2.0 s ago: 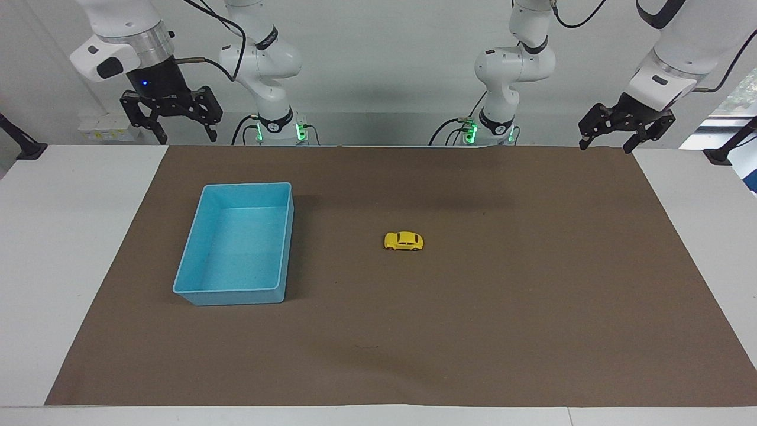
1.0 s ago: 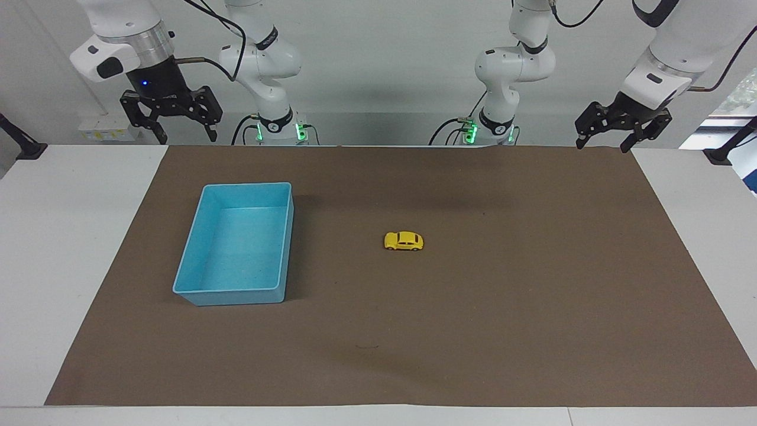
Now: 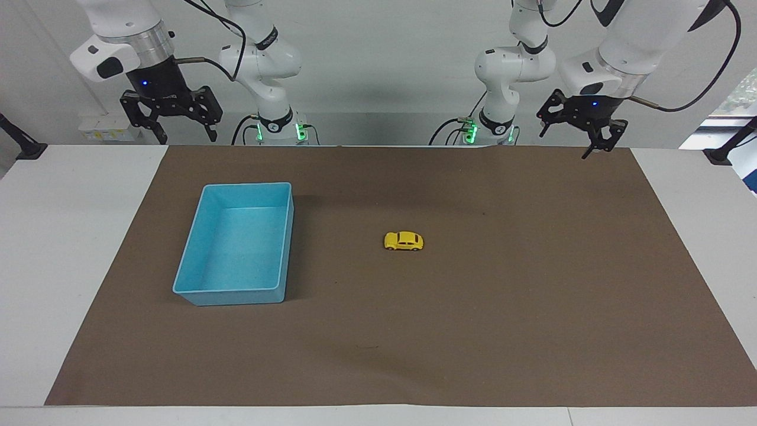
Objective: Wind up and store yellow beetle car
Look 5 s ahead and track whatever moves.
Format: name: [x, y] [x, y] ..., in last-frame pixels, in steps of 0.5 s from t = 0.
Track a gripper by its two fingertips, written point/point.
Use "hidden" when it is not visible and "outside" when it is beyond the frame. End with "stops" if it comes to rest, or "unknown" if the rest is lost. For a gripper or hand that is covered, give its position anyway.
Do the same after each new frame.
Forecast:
yellow beetle toy car: [403, 241] [403, 241] [403, 241] [403, 241] [403, 241] [403, 241] [403, 241] [405, 241] [412, 241] [425, 242] [440, 244]
robot's left gripper: [545, 135]/[585, 155] [518, 158]/[550, 183] [500, 186]/[522, 215] [464, 217]/[476, 248] [430, 224]/[436, 252] [410, 222]/[416, 248] [402, 229]/[408, 248] [403, 234]/[407, 246] [414, 235]/[417, 247] [426, 235]/[430, 248] [442, 237]/[446, 249]

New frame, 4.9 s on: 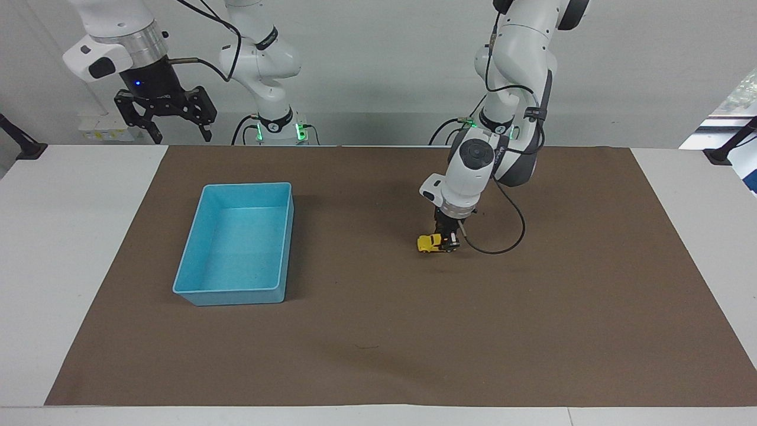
yellow beetle toy car: [436, 244] [451, 245] [465, 247] [473, 247] [452, 247] [346, 254] [310, 259] stops
robot's left gripper: [438, 237]/[442, 249] [453, 238]/[457, 251] [465, 240]/[469, 253] [479, 241]/[483, 254] [482, 218]/[491, 247] [482, 218]/[508, 240] [532, 219]/[568, 227] [564, 196]/[603, 195] [577, 165]/[617, 163] [580, 151]/[620, 149] [583, 151]/[623, 149]
robot's right gripper: [161, 141]/[207, 139] [161, 140]/[207, 138] [161, 140]/[208, 138] [162, 140]/[208, 138] [162, 139]/[208, 138] [165, 140]/[211, 137] [182, 140]/[228, 129] [216, 149]/[251, 126] [237, 158]/[257, 129] [269, 201]/[276, 169] [287, 227]/[292, 195]

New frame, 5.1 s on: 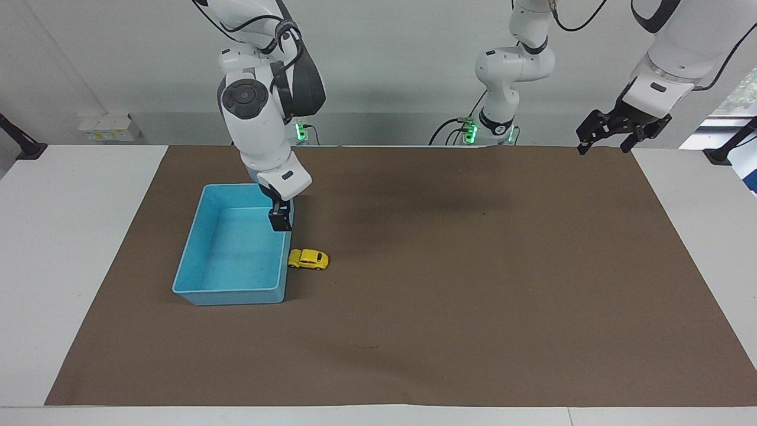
yellow beetle toy car: [309, 259] [309, 259] [309, 259] [309, 259] [309, 259] [310, 259] [318, 257] [314, 248] [287, 232] [259, 228] [246, 227]
robot's right gripper: [287, 229]/[292, 197] [292, 244]/[296, 214] [298, 262]/[302, 233] [302, 270]/[306, 241] [308, 268]/[311, 244] [309, 266]/[310, 252] [321, 265]/[322, 251] [318, 256]/[319, 242] [283, 238]/[287, 222] [256, 235]/[260, 219] [244, 234]/[247, 220]

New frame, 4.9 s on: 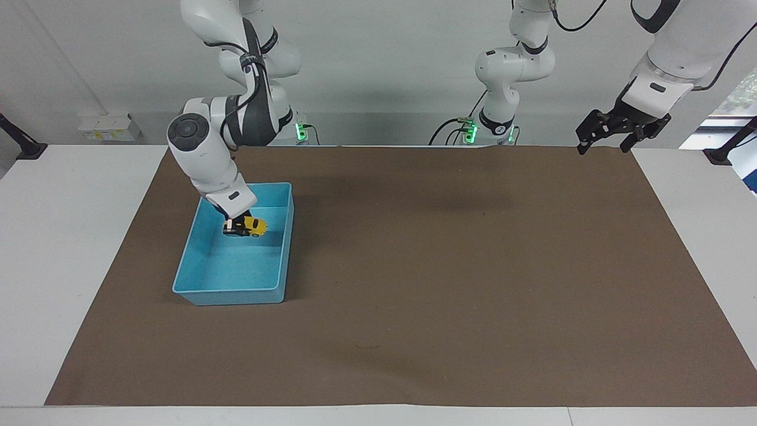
yellow beetle toy car: [246, 226] [248, 233] [252, 239] stops
robot's right gripper: [245, 234]/[248, 219] [247, 239]/[249, 225] [252, 245]/[254, 232] [256, 248]/[257, 235] [250, 253]/[254, 224] [240, 243]/[248, 212] [224, 225]/[244, 194] [206, 201]/[243, 179] [192, 179]/[236, 172] [168, 162]/[212, 160] [166, 158]/[211, 155]

